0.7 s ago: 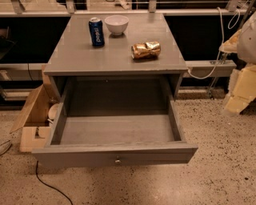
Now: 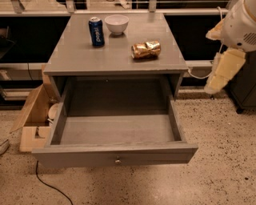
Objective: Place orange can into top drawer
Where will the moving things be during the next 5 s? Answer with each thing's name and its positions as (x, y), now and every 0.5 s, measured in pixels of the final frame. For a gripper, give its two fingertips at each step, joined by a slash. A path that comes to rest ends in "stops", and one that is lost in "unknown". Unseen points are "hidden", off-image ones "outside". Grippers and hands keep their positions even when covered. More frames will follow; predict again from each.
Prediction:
robot gripper: (209, 91)/(207, 36) (193, 79)/(192, 33) (177, 66)/(178, 31) (164, 58)/(166, 30) (157, 60)/(159, 33) (152, 64)/(151, 37) (147, 68)/(144, 41) (147, 66)/(144, 44) (147, 64)/(144, 47) (147, 62)/(145, 48) (148, 59)/(146, 45)

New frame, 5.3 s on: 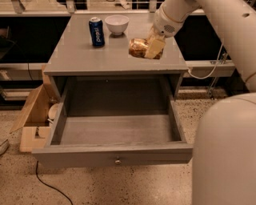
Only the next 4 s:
crushed orange can: (146, 49) (140, 70) (138, 81) (135, 91) (130, 107) (126, 115) (125, 119) (128, 121) (132, 126)
robot gripper: (149, 58)/(147, 43) (142, 79)/(142, 64) (139, 90)/(140, 75) (136, 99)/(137, 85) (130, 115)/(132, 102) (126, 123)/(127, 110) (125, 127)/(127, 114) (126, 127)/(128, 113) (128, 129)/(130, 111)

